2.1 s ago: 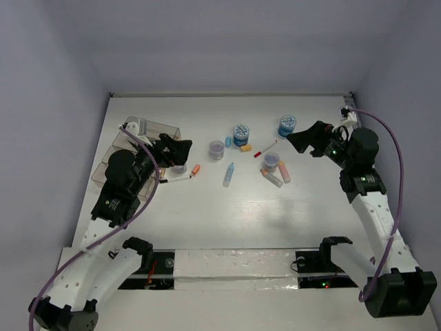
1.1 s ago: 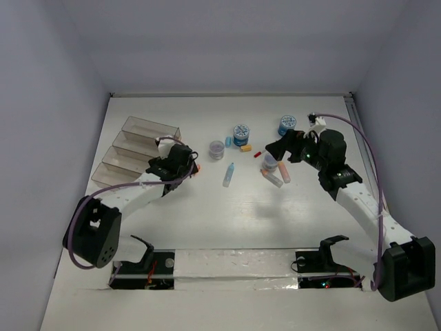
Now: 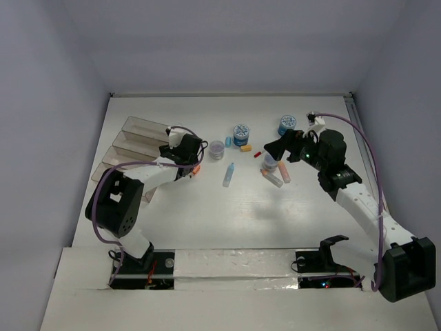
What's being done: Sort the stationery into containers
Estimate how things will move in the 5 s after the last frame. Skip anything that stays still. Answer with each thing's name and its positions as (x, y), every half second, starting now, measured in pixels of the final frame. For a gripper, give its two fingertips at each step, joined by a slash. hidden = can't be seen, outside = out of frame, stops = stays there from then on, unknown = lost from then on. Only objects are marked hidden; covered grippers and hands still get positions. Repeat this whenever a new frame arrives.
left gripper: (170, 161)/(188, 170) (170, 158)/(187, 165) (161, 117)/(178, 121) (127, 118)/(145, 119) (127, 121)/(145, 122) (127, 123)/(145, 124) (123, 123)/(148, 125) (127, 113)/(157, 117) (188, 133)/(217, 137) (203, 147)/(230, 152) (207, 147)/(226, 151)

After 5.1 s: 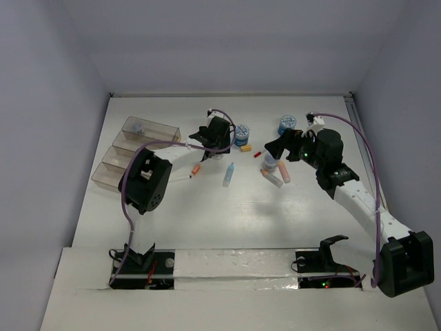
clear paper clip jar: (216, 150) (214, 146) hidden hidden hidden (153, 131) stops
left gripper: (207, 147)/(226, 151) (184, 135)/(202, 139) (142, 120)/(160, 121) (142, 122)/(160, 123) (143, 125)/(162, 126) (149, 125)/(177, 126) (229, 136)/(254, 144) (256, 157)/(279, 170) (260, 157)/(282, 168) (262, 155)/(279, 166) (248, 143)/(265, 152)
right gripper: (265, 146)/(282, 139) (265, 146)/(282, 139) (265, 146)/(282, 139) (265, 146)/(282, 139) (265, 146)/(282, 139) (266, 145)/(284, 137) (282, 140)/(304, 130) (302, 135)/(325, 131) (301, 135)/(324, 131) (300, 135)/(323, 132) (297, 136)/(321, 132)

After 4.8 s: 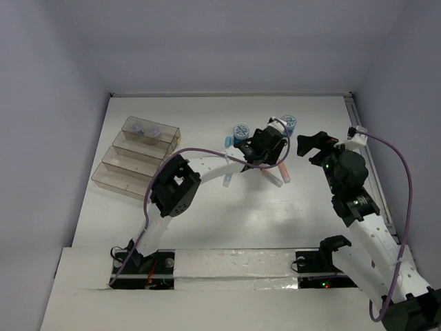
clear paper clip jar: hidden (240, 137) hidden hidden hidden (166, 136) (166, 136) (166, 136) (166, 136) (166, 136) hidden
left gripper: (260, 152)/(277, 163) (223, 132)/(240, 136) (178, 131)/(195, 133) (160, 130)/(177, 132) (159, 129)/(178, 130) (154, 129)/(181, 130) (182, 129)/(210, 133) (211, 129)/(238, 136) (229, 131)/(254, 139) (222, 126)/(243, 131) (202, 109)/(222, 113)
right gripper: (298, 136)/(321, 132) (295, 137)/(319, 132) (289, 139)/(313, 132) (287, 140)/(311, 132) (287, 140)/(311, 132) (287, 140)/(311, 132) (287, 140)/(310, 132) (286, 140)/(309, 132) stops

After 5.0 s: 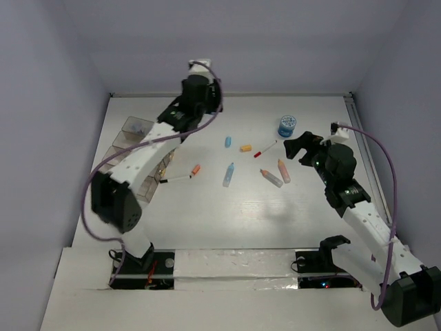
left gripper: (201, 108)/(220, 112) (130, 131)/(149, 132) (115, 143)/(134, 141) (105, 149)/(128, 145) (100, 149)/(130, 141) (120, 142)/(153, 135) (205, 128)/(232, 132) (257, 121)/(280, 132) (270, 122)/(293, 134) (272, 128)/(292, 142) (264, 117)/(280, 129)
right gripper: (284, 141)/(306, 132) (282, 142)/(304, 132) (280, 142)/(302, 131) (279, 142)/(301, 131) (279, 142)/(301, 131) (281, 141)/(304, 130) (292, 135)/(317, 129) (297, 134)/(324, 129) (293, 136)/(323, 132) (291, 136)/(322, 130) (290, 136)/(312, 135)

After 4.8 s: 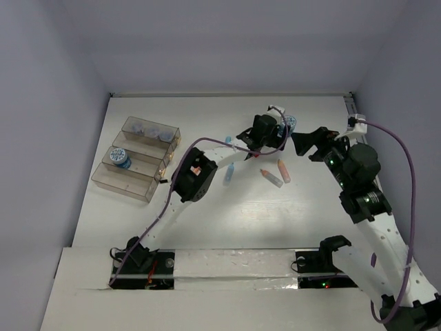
blue jar with patterned lid: (287, 126) (287, 126) (287, 126) (287, 126) (287, 126) (254, 114) (198, 127) (150, 156) (149, 162) (149, 166) (148, 167)
left gripper: (267, 134)/(283, 150) (261, 97)/(277, 106) (168, 135)/(191, 138) (125, 160)/(151, 159) (119, 167)/(146, 166) (113, 169)/(139, 165) stops
right gripper: (291, 134)/(320, 127) (287, 138)/(302, 144) (276, 128)/(299, 133) (274, 124)/(296, 128) (276, 122)/(295, 126) (247, 113)/(264, 116) (194, 129)/(208, 128) (145, 156)/(159, 153) (143, 161)/(158, 159) (141, 163)/(160, 160) (158, 166)/(172, 169)

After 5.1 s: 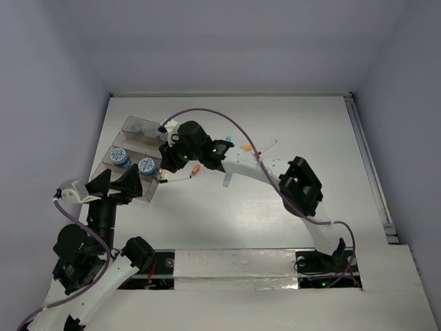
white marker with black cap: (175, 179) (175, 179) (175, 179) (176, 180) (175, 183) (188, 195) hidden hidden (136, 179) stops
right gripper: (162, 166)/(174, 172) (171, 176)/(183, 179) (174, 177)/(185, 183) (177, 177)/(186, 185) (179, 182)/(184, 188) (190, 193)/(194, 198) (159, 183)/(163, 187) (138, 180)/(146, 186) (150, 176)/(161, 185) (207, 162)/(216, 170) (255, 151)/(262, 156)

